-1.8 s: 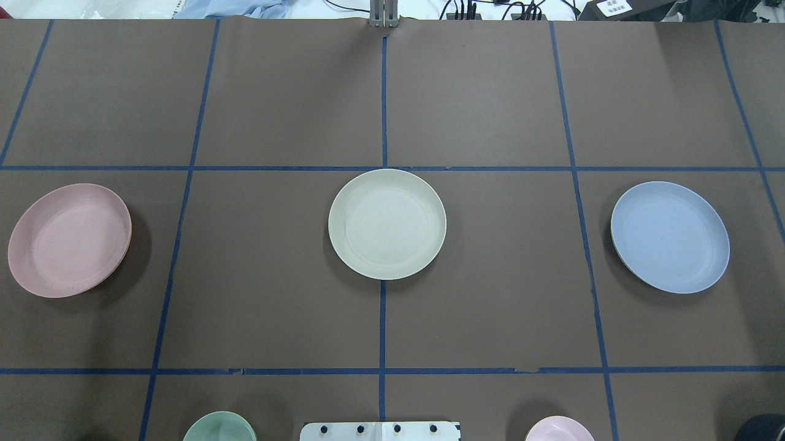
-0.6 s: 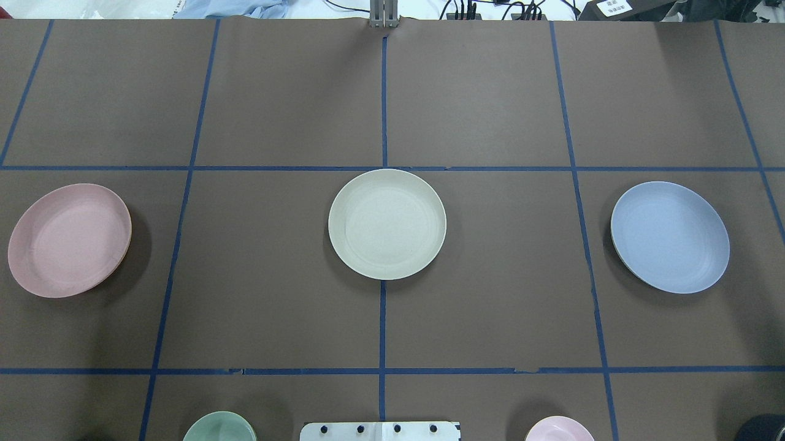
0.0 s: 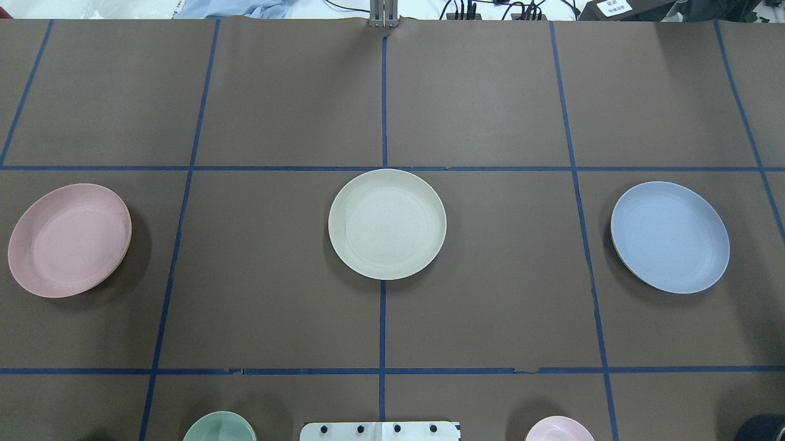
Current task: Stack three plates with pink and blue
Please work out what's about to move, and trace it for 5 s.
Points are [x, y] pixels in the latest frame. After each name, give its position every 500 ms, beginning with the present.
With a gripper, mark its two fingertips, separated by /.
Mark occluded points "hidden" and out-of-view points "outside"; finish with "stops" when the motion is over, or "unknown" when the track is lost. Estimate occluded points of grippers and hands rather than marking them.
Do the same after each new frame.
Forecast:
pink plate: [70, 240] [70, 240] [70, 240] [70, 240] [70, 240] [73, 249] [83, 257] [112, 255] [180, 210] [284, 190] [364, 200]
robot's left gripper: outside outside outside outside/[22, 229] [13, 224]/[40, 237] [30, 231]/[35, 234] [44, 226]/[46, 227] [66, 223]/[68, 224] [128, 167]/[129, 168] [243, 156]/[245, 156] [310, 177]/[312, 178]

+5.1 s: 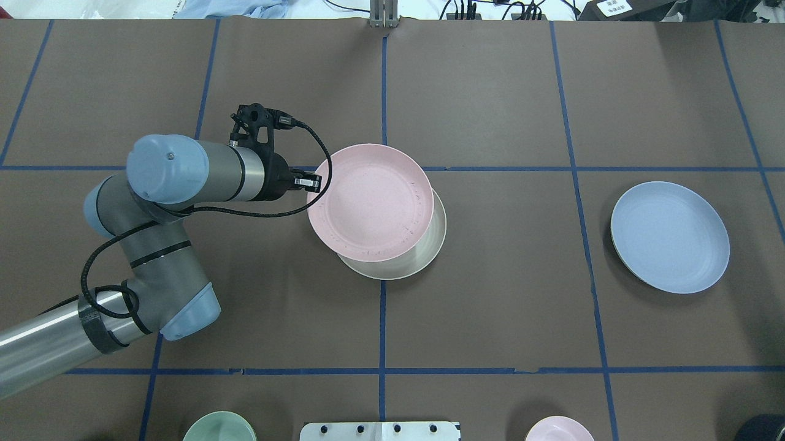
pink plate: [370, 202] [387, 217] [391, 225] stops
blue plate: [670, 238] [670, 238] [670, 238] [670, 238] [670, 238] [670, 238] [670, 238] [660, 238] [620, 218] [524, 176] [435, 184]
robot's left gripper: [316, 180]/[318, 181] [333, 195]/[335, 196] [336, 198]/[347, 200] [297, 174]/[337, 186] [197, 120]/[237, 145] [70, 83]/[107, 119] [49, 83]/[87, 120] stops
robot's right gripper: outside outside outside outside [772, 211]/outside [725, 237]/[767, 235] [712, 242]/[743, 240] [716, 239]/[720, 239] [680, 215]/[682, 215] [580, 164]/[581, 165] [484, 184]/[486, 184]

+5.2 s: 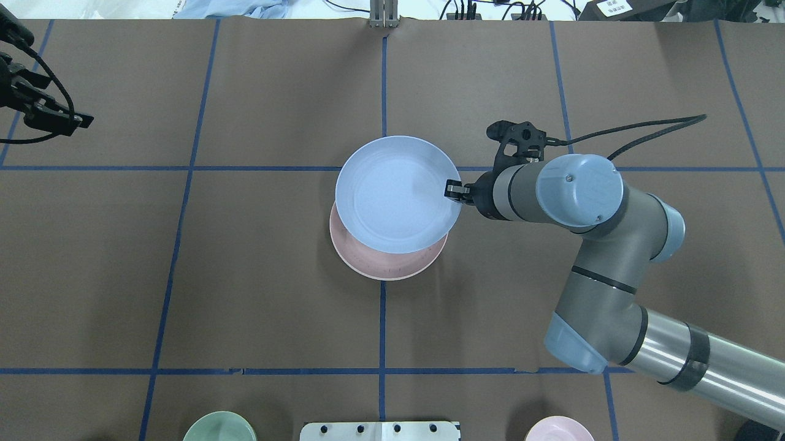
blue plate: [399, 195] [390, 213] [388, 219] stops
robot's left gripper: [50, 85]/[89, 121] [50, 85]/[89, 121] [49, 86]/[87, 122] [24, 114]/[63, 146] outside outside outside outside outside outside outside
robot's right gripper: [457, 197]/[460, 198] [441, 212]/[445, 212] [427, 199]/[467, 205] [491, 148]/[541, 151] [641, 103]/[693, 92] outside outside outside stops

